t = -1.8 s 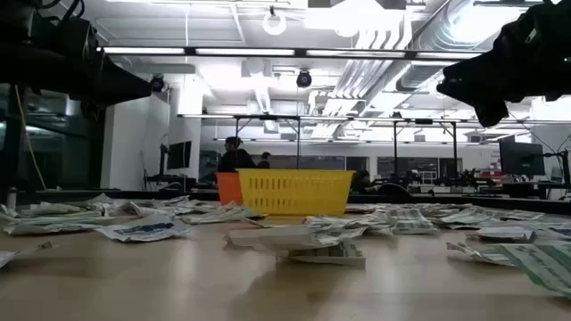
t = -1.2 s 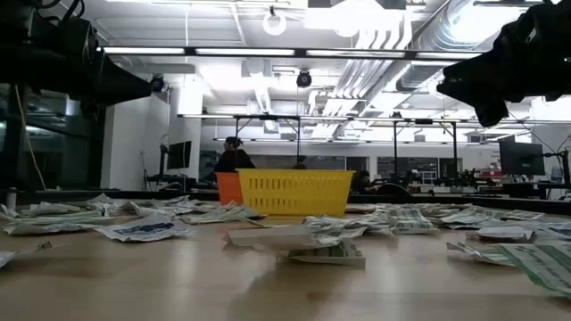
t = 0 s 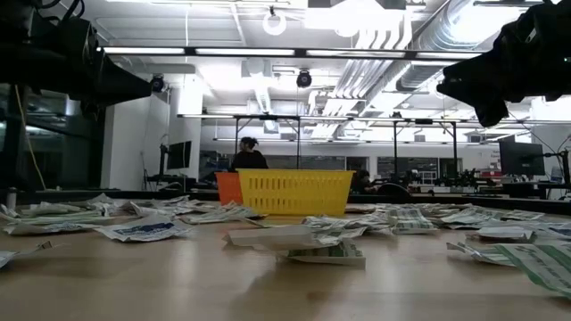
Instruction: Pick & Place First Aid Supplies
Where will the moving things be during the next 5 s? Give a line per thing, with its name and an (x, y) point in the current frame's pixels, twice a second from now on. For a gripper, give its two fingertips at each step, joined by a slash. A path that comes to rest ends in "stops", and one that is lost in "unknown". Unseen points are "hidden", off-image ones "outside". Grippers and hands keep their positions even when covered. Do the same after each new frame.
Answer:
robot's right gripper: (443, 73)/(437, 87) (443, 73)/(437, 87) (443, 73)/(437, 87) (443, 73)/(437, 87) (444, 73)/(437, 89) (454, 98)/(456, 115) (479, 111)/(491, 133) outside outside outside/(560, 219) outside/(553, 235)

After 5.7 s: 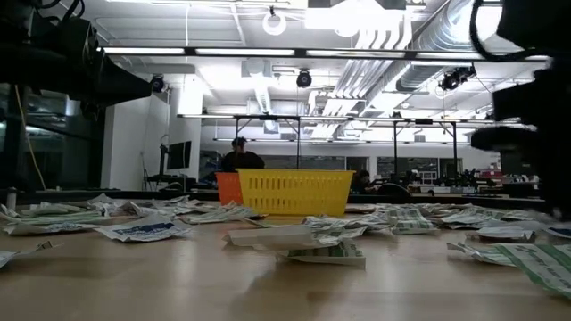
small white bandage packet: (551, 218) (461, 147) (388, 117) (331, 128) (302, 142) (298, 169) hidden hidden hidden hidden hidden
robot's right gripper: (564, 222)/(563, 222) (467, 133)/(467, 133) (390, 123)/(390, 123) (334, 133)/(334, 133) (307, 145)/(307, 145) (296, 168)/(296, 168) (299, 170)/(306, 172) (307, 151)/(313, 154) (344, 136)/(346, 140) (443, 135)/(440, 143) (547, 179)/(546, 190)

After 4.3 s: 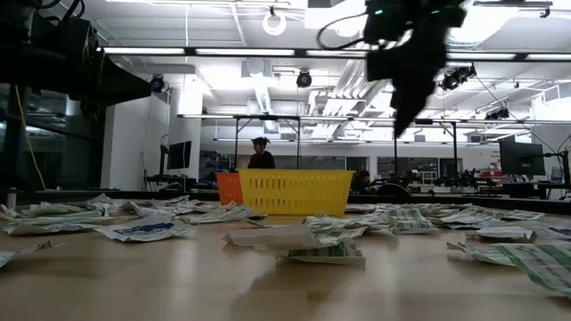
white and blue gauze packet: (555, 231) (555, 231) (555, 231) (555, 231) (555, 231) (556, 231) (557, 232) (546, 218) (518, 182) (489, 147) (345, 111)
robot's right gripper: (399, 132)/(397, 137) (520, 159)/(518, 169) (568, 187)/(566, 199) (569, 191)/(569, 203) (567, 215)/outside outside outside outside outside (490, 121)/(490, 121) (357, 102)/(357, 102)

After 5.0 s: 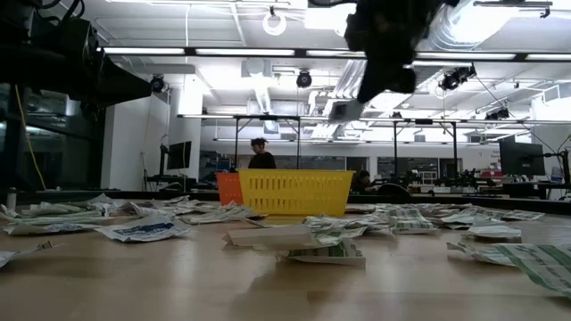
white and blue gauze packet: (345, 111) (327, 130) (309, 146) (304, 167) hidden hidden hidden hidden hidden hidden hidden
robot's right gripper: (357, 102)/(357, 102) (339, 122)/(339, 122) (315, 144)/(315, 144) (314, 158)/(314, 158) (306, 154)/(312, 159) (283, 115)/(289, 125) (343, 99)/(344, 115) (485, 129)/(480, 151) outside outside outside

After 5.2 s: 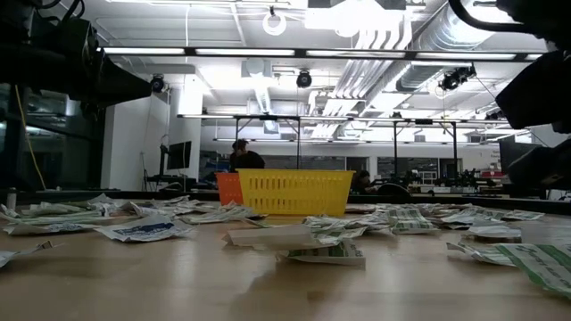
white gauze packet: hidden hidden hidden hidden (456, 150) (362, 115) (327, 122) (310, 140) (292, 159) hidden hidden
robot's right gripper: outside outside outside outside (463, 148)/(463, 148) (348, 96)/(348, 96) (330, 114)/(330, 114) (309, 144)/(309, 144) (294, 152)/(294, 152) (295, 154)/(301, 158) (283, 131)/(291, 139)

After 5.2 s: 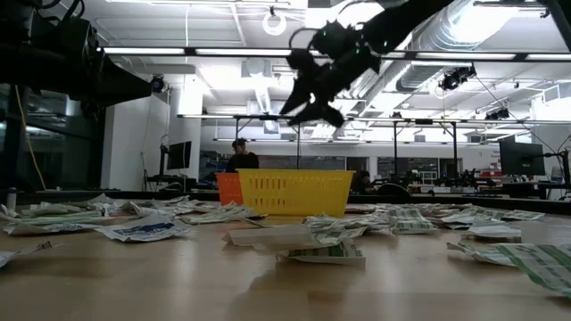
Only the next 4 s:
robot's right gripper: (280, 112)/(287, 121) (298, 63)/(299, 75) (383, 52)/(376, 67) (418, 118)/(422, 131) (415, 144)/(421, 151) (428, 173)/(426, 173) (427, 197)/(421, 197) (427, 205)/(421, 203) (429, 216)/(425, 215)

